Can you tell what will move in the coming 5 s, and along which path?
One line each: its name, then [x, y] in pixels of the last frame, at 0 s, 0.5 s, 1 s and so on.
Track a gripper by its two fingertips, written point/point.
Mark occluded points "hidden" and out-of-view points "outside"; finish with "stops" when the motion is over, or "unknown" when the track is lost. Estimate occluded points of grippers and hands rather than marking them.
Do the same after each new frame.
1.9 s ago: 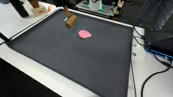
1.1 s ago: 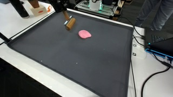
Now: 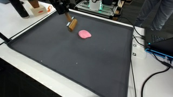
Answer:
wooden hand roller: [71, 22] [72, 21] [74, 16] [77, 13] [79, 11] [81, 11] [85, 11] [90, 12] [94, 19] [98, 25] [98, 28]
gripper: [63, 13]/[68, 12] [64, 10]/[70, 9] [66, 3]/[73, 3] outside outside outside outside outside [97, 6]/[104, 9] [101, 15]/[107, 17] [101, 18]/[108, 21]

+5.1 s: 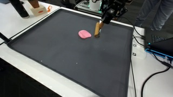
wooden hand roller: [99, 28] [97, 29] [95, 29] [92, 28] [88, 20] [84, 13] [82, 7] [83, 6] [83, 6] [87, 10] [90, 16]
gripper: [101, 18]/[108, 21] [100, 18]/[107, 22] [98, 18]/[104, 21] [94, 16]/[101, 19] [90, 8]/[98, 12] outside outside outside outside outside [86, 3]/[94, 2]

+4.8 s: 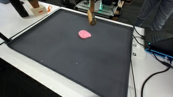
wooden hand roller: [92, 14] [87, 19] [86, 24] [86, 27] [86, 28] [86, 29] [86, 30] [85, 30] [83, 31] [80, 32] [80, 33]
gripper: outside [83, 7]/[90, 6] [83, 15]/[89, 12] [85, 20]/[90, 17] [85, 21]/[89, 19] [85, 22]/[89, 19] [84, 22]/[89, 20] [83, 22]/[88, 20] [81, 23]/[86, 21] [78, 24]/[84, 23] [78, 25]/[83, 23]

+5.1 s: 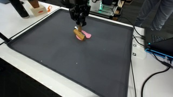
wooden hand roller: [80, 33] [81, 32] [82, 30] [83, 28] [84, 27] [84, 27] [83, 29] [81, 30] [80, 31] [80, 32] [81, 34]
pink dough: [83, 35] [83, 35] [84, 34] [84, 31] [84, 28] [84, 29] [83, 30] [82, 32] [81, 34] [82, 34] [82, 36]
gripper: [78, 25]/[83, 23] [78, 24]/[82, 21] [78, 23]/[83, 20] [79, 21]/[84, 18] [79, 19]/[84, 16] [79, 20]/[84, 17] [76, 20]/[82, 18] [74, 22]/[79, 20] [75, 24]/[80, 21] [76, 25]/[81, 22] [77, 27]/[83, 24]

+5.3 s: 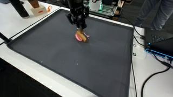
wooden hand roller: [82, 35] [83, 39] [83, 39] [83, 34] [80, 31] [77, 27] [76, 21] [81, 15] [86, 14] [88, 18] [90, 22]
gripper: [78, 28]/[84, 25] [79, 31]/[85, 29] [80, 31]/[86, 28] [80, 25]/[85, 22] [75, 23]/[80, 21] [71, 19]/[77, 17] [70, 9]/[77, 7] outside outside [92, 1]/[99, 3] [94, 9]/[100, 11]

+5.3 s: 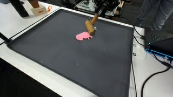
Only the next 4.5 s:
wooden hand roller: [92, 25] [92, 29] [93, 32] [92, 33] [90, 34] [85, 34] [77, 32] [72, 31] [71, 30] [71, 29]
gripper: [95, 13]/[101, 16] [97, 19]/[103, 21] [97, 22]/[103, 24] [94, 24]/[100, 26] [88, 23]/[96, 25] [79, 23]/[87, 23] [67, 22]/[74, 21] [63, 23]/[69, 21] [62, 24]/[67, 21] [61, 22]/[66, 19]

